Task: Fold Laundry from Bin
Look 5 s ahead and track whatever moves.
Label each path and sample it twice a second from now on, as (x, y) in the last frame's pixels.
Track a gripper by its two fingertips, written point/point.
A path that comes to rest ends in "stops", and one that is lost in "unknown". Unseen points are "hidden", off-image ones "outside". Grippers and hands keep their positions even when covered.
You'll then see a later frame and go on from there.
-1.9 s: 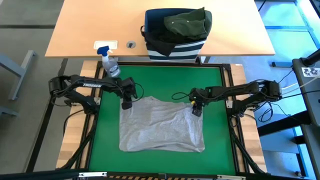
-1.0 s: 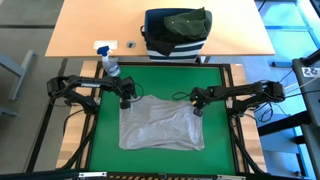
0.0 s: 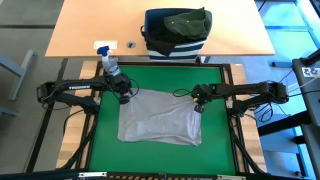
gray t-shirt: (160, 118) (162, 108) (162, 109) (162, 109) (162, 109) (163, 112) (163, 114) (162, 114) (161, 115) stops
robot's left gripper: (129, 90)/(129, 90) (133, 80)/(133, 81) (134, 78)/(135, 82) (136, 106)/(136, 110) (133, 109)/(133, 112) (127, 108)/(128, 112) (134, 120)/(133, 124) (125, 125)/(125, 129) (122, 128)/(122, 132) (120, 129)/(119, 133) (123, 135)/(122, 139)
robot's right gripper: (196, 101)/(196, 101) (197, 93)/(198, 92) (192, 96)/(195, 91) (178, 128)/(179, 122) (177, 134)/(177, 133) (183, 144)/(183, 143) (184, 144)/(184, 144) (193, 137)/(193, 136) (193, 146)/(193, 145) (196, 138)/(196, 137) (196, 139)/(196, 139)

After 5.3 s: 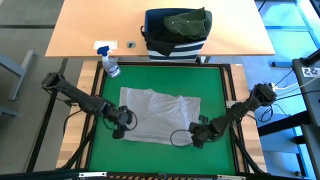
robot's left gripper: (130, 124)/(129, 129) (128, 98)/(129, 104) (125, 97)/(127, 102) (131, 95)/(133, 99) (138, 95)/(139, 101) (136, 101)/(135, 109) (134, 103)/(133, 111) (133, 104)/(132, 111) (134, 107)/(134, 110) stops
robot's right gripper: (194, 132)/(194, 132) (195, 109)/(196, 104) (195, 105)/(197, 101) (195, 102)/(197, 97) (188, 112)/(189, 107) (186, 117)/(189, 107) (186, 118)/(188, 108) (186, 119)/(188, 109) (187, 119)/(188, 109) (187, 117)/(188, 107) (187, 119)/(188, 110)

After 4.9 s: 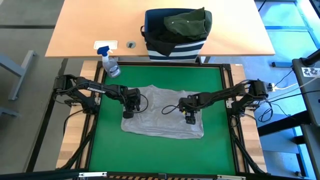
gray t-shirt: (162, 112) (163, 112) (163, 112) (163, 110) (165, 102) (165, 98) (164, 126) (161, 125) (161, 122) stops
robot's left gripper: (134, 108)/(133, 110) (133, 109)/(133, 109) (133, 109)/(133, 109) (129, 105)/(129, 105) (130, 95)/(130, 95) (131, 89)/(131, 90) (126, 119)/(126, 119) (129, 112)/(129, 113) (131, 103)/(131, 107) (125, 116)/(125, 120) (121, 116)/(123, 121)
robot's right gripper: (187, 119)/(188, 109) (189, 115)/(189, 114) (189, 115)/(189, 114) (190, 110)/(190, 110) (196, 101)/(196, 101) (197, 97)/(197, 97) (198, 122)/(198, 122) (197, 118)/(198, 117) (194, 114)/(197, 108) (180, 115)/(182, 109) (179, 124)/(181, 117)

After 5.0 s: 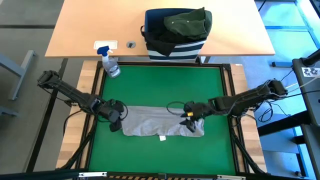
gray t-shirt: (161, 122) (161, 122) (161, 122) (161, 122) (161, 122) (157, 120) (154, 120) stops
robot's left gripper: (121, 116)/(123, 121) (120, 122)/(123, 124) (123, 122)/(125, 124) (125, 124)/(125, 124) (126, 121)/(126, 121) (120, 114)/(120, 114) (115, 114)/(116, 116) (130, 105)/(131, 110) (151, 109)/(151, 113) (165, 122)/(165, 125) (168, 121)/(168, 124)
robot's right gripper: (179, 124)/(181, 117) (186, 136)/(188, 130) (186, 138)/(188, 132) (188, 141)/(190, 134) (190, 147)/(191, 139) (186, 138)/(187, 131) (185, 133)/(187, 126) (190, 130)/(192, 123) (195, 132)/(199, 127) (193, 129)/(199, 127) (191, 127)/(196, 126)

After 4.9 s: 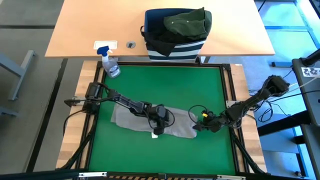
gray t-shirt: (154, 119) (155, 118) (155, 118) (155, 118) (158, 118) (157, 118) (153, 118) (152, 117) (151, 116) stops
robot's left gripper: (168, 121)/(168, 125) (169, 120)/(169, 123) (169, 121)/(169, 124) (168, 117)/(168, 121) (166, 117)/(166, 120) (167, 112)/(166, 115) (141, 116)/(141, 119) (150, 116)/(150, 119) (132, 113)/(132, 116) stops
robot's right gripper: (192, 127)/(197, 126) (188, 124)/(193, 123) (189, 120)/(191, 120) (192, 123)/(192, 123) (193, 122)/(194, 122) (176, 112)/(176, 112) (174, 112)/(174, 112) (156, 112)/(156, 112) (154, 112)/(154, 112) (144, 109)/(144, 109) (141, 111)/(142, 111)

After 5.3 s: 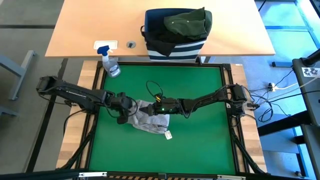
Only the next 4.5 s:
gray t-shirt: (147, 116) (147, 116) (148, 117) (148, 117) (147, 117) (146, 118) (145, 118) (145, 118) (140, 112) (123, 95)
robot's left gripper: (130, 109)/(131, 112) (140, 107)/(140, 110) (135, 117)/(135, 120) (137, 113)/(136, 117) (134, 118)/(134, 121) (141, 119)/(140, 122) (138, 118)/(138, 121) (147, 114)/(147, 117) (142, 106)/(143, 108) (119, 92)/(121, 92)
robot's right gripper: (139, 109)/(142, 109) (144, 117)/(147, 115) (155, 115)/(158, 112) (154, 116)/(157, 112) (152, 129)/(154, 124) (153, 127)/(154, 122) (155, 124)/(157, 118) (161, 114)/(163, 108) (171, 100)/(172, 94) (173, 91)/(175, 86)

